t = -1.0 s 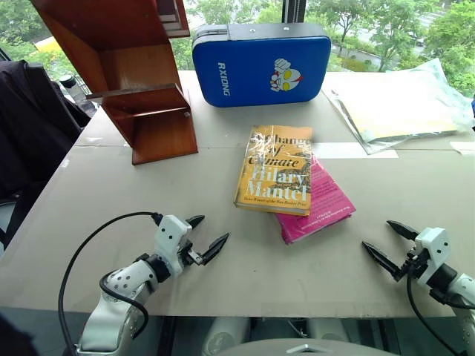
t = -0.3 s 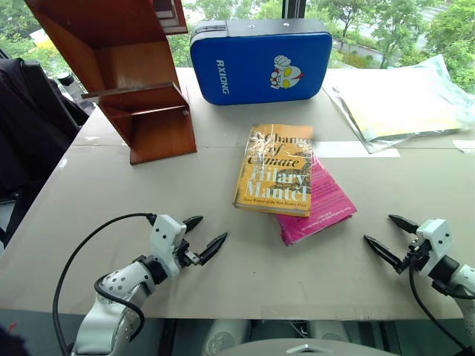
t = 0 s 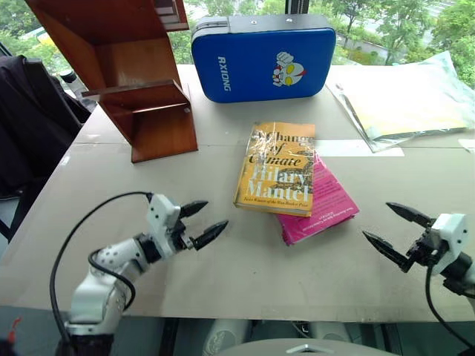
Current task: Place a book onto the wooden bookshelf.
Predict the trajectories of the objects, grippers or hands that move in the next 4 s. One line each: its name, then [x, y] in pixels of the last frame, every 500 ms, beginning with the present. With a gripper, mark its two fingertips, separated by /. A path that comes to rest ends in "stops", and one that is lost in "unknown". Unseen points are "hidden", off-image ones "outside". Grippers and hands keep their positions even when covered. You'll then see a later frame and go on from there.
yellow paperback book: [276, 167] [276, 167] [276, 167] [241, 117] [206, 68] [157, 51] [144, 60] [130, 69] [122, 75]
left gripper: [209, 202]/[229, 221] [229, 178]/[237, 190] [248, 180]/[258, 172] [211, 130]/[215, 120] [174, 79]/[172, 68] [130, 61]/[127, 53] [133, 75]/[139, 83] [135, 88]/[152, 113] [154, 110]/[188, 145]
right gripper: [362, 231]/[386, 203] [390, 238]/[406, 199] [386, 239]/[402, 197] [382, 205]/[395, 167] [377, 170]/[387, 137] [369, 145]/[375, 117] [365, 152]/[375, 125] [361, 159]/[375, 134] [358, 174]/[374, 148]

